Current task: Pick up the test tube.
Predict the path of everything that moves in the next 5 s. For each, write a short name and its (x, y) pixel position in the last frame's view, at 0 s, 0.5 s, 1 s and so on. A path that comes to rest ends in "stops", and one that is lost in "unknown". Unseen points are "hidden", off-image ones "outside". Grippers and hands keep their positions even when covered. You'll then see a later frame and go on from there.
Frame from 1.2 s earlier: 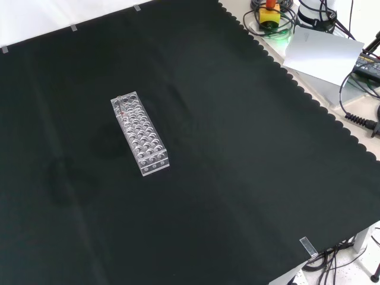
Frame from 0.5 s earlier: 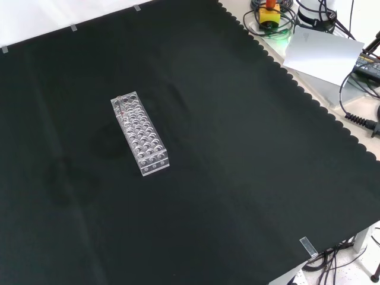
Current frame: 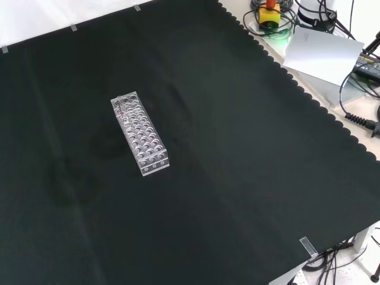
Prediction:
robot's hand: outside outside (137, 19) (134, 38) (126, 64) (121, 79) (125, 90) (129, 93) (131, 97) (132, 102) (133, 105)

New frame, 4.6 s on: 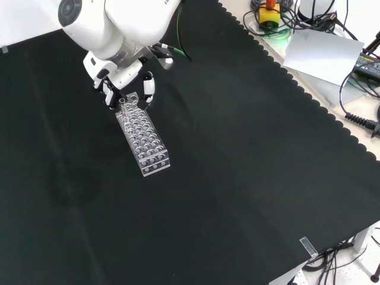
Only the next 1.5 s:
clear glass test tube: (125, 113) (129, 111) (130, 110) (125, 105)
robot's hand: (133, 103) (134, 105) (128, 108) (124, 101)

